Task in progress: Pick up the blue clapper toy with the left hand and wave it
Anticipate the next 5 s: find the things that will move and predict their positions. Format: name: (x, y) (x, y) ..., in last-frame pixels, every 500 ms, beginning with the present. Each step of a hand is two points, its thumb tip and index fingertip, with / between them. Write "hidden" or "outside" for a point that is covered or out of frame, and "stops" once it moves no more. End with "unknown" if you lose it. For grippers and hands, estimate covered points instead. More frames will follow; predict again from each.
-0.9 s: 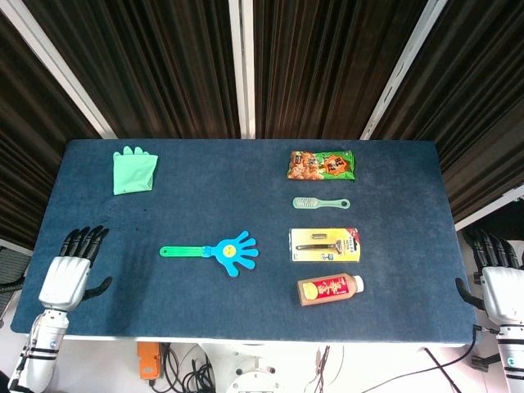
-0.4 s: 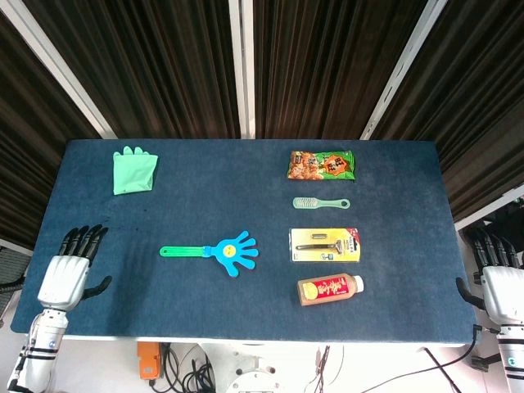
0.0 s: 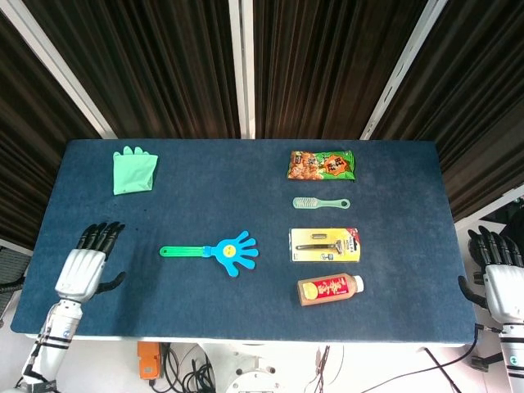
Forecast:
blue hand-shaped clapper toy: (217, 253) (217, 253) (217, 253) (217, 253) (217, 252) (217, 250) (213, 238) (208, 230) (211, 233) (209, 226) (207, 214)
left robot hand: (124, 273)/(124, 224) (173, 269)/(180, 233) (189, 264)/(196, 230) (197, 265)/(204, 240) (201, 260)/(211, 239) (201, 257)/(210, 238) (200, 247)/(203, 232) (193, 248)/(199, 233) (198, 248)/(202, 234) (192, 242)/(193, 230) (191, 233)/(189, 221)
right robot hand: (460, 276)/(469, 230) (464, 276)/(474, 230) (468, 274)/(477, 228) (469, 274)/(479, 228) (472, 274)/(482, 228) stops

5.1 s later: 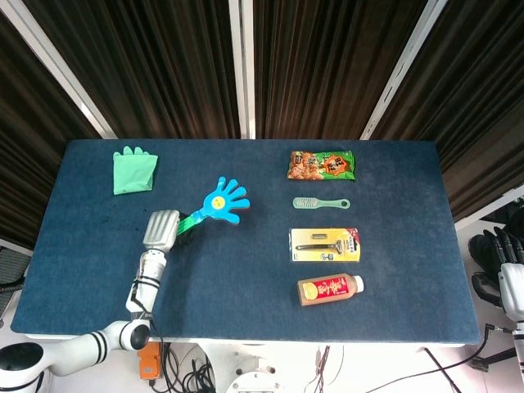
blue hand-shaped clapper toy: (207, 211) (175, 183) (169, 186) (200, 207) (191, 195) (205, 216) (219, 244) (206, 212) (177, 189) (219, 249) (216, 235)
left robot hand: (191, 231)/(188, 219) (179, 212)/(174, 212) (178, 212)/(170, 213) (188, 224)/(179, 221) (186, 217)/(178, 218) (191, 233)/(183, 230) (192, 248)/(186, 242) (192, 227)/(184, 225) (184, 216)/(176, 218) (191, 248)/(186, 243) (194, 242)/(187, 237)
right robot hand: (474, 274)/(485, 230) (471, 276)/(479, 231) (468, 277)/(476, 231) (467, 277)/(475, 231) stops

